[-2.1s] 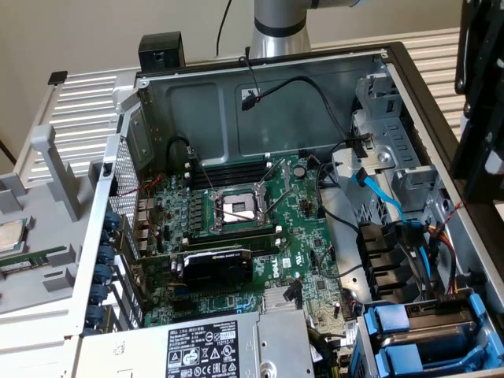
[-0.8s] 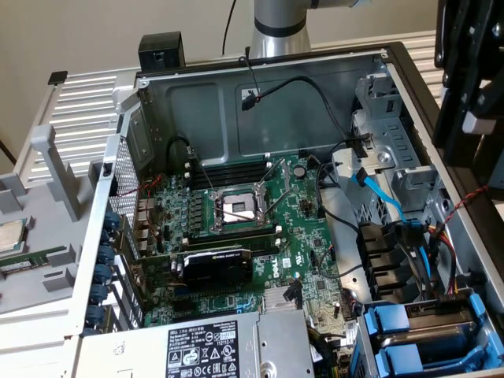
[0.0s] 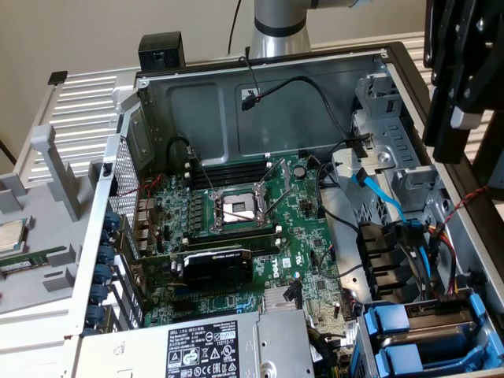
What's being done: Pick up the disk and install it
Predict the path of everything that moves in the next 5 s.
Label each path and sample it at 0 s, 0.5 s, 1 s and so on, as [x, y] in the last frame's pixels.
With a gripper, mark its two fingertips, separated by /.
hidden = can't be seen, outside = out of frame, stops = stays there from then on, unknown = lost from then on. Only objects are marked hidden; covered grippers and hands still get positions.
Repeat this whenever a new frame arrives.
black Robotiq gripper: [446, 161]/[430, 145] [444, 166]/[428, 150] [441, 171]/[425, 155] [442, 170]/[426, 154] [444, 164]/[428, 151] [440, 154]/[424, 143] [435, 147]/[419, 138] [431, 160]/[415, 150] [428, 173]/[411, 162] [424, 186]/[408, 174] [420, 199]/[404, 187]

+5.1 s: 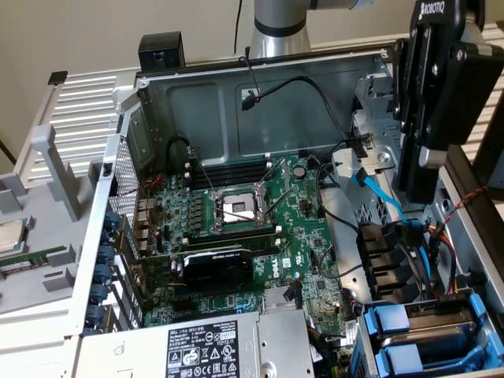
black Robotiq gripper: [420, 202]/[403, 189] [416, 215]/[401, 201] [413, 227]/[399, 212] [409, 233]/[395, 218] [409, 235]/[395, 219] [410, 236]/[397, 221] [411, 238]/[398, 222] [411, 239]/[398, 224] [411, 239]/[398, 224] [411, 239]/[398, 224] [409, 237]/[401, 227]

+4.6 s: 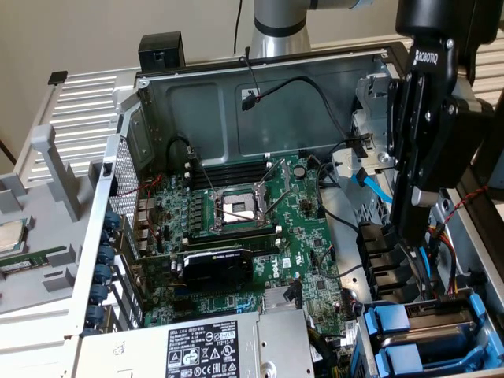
black SATA cable connector: [409, 233] [409, 235] [409, 235] [409, 235] [409, 235] [410, 231] [413, 224] [415, 222] [418, 219] stops
black Robotiq gripper: [411, 239]/[398, 224] [409, 237]/[402, 228] [408, 235]/[403, 230] [408, 235]/[403, 230] [408, 235]/[403, 230] [410, 231]/[405, 225] [413, 223]/[407, 217] [415, 220]/[409, 215] [417, 218]/[411, 212] [418, 217]/[412, 211] [419, 215]/[413, 209]

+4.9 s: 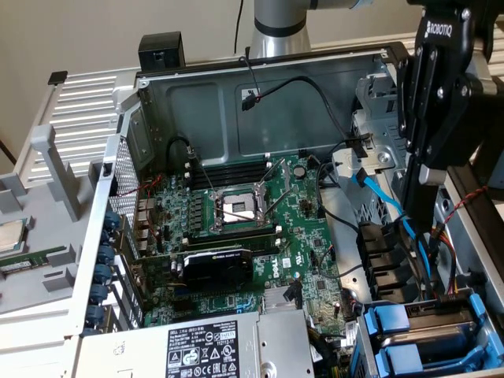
black SATA cable connector: [419, 218] [423, 208] [425, 204] [425, 203] [426, 205] [426, 207] [427, 209] [428, 218] [430, 227] [431, 235] [432, 239]
black Robotiq gripper: [418, 217]/[413, 211] [422, 207]/[416, 201] [424, 203]/[418, 198] [424, 203]/[418, 198] [424, 206]/[419, 200] [425, 209]/[419, 203] [425, 212]/[420, 206] [427, 222]/[421, 215] [428, 231]/[423, 225] [429, 241]/[424, 234] [431, 245]/[425, 238]

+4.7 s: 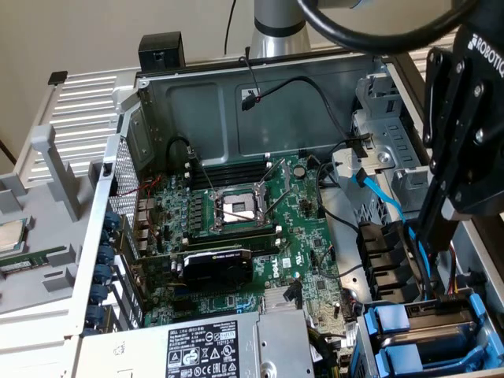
black SATA cable connector: [432, 239] [433, 239] [434, 240] [436, 240] [437, 240] [439, 239] [442, 232] [445, 230] [445, 241] [442, 252] [438, 261]
black Robotiq gripper: [430, 245]/[424, 238] [432, 245]/[426, 238] [433, 246]/[428, 239] [435, 246]/[430, 239] [436, 246]/[431, 239] [439, 246]/[433, 239] [442, 238]/[436, 231] [445, 238]/[439, 231] [445, 249]/[439, 241] [442, 259]/[437, 252] [438, 269]/[433, 262]

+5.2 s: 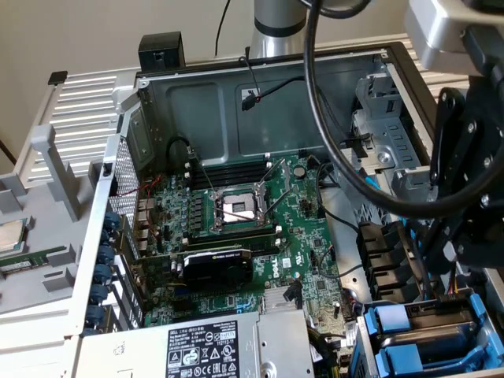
black SATA cable connector: [436, 265] [433, 272] [432, 276] hidden hidden hidden hidden hidden hidden hidden hidden
black Robotiq gripper: [436, 272]/[431, 265] [433, 279]/[428, 272] [431, 285]/[426, 278] [431, 290]/[426, 283] [431, 295]/[425, 288] [431, 299]/[425, 292] [432, 303]/[426, 296] stops

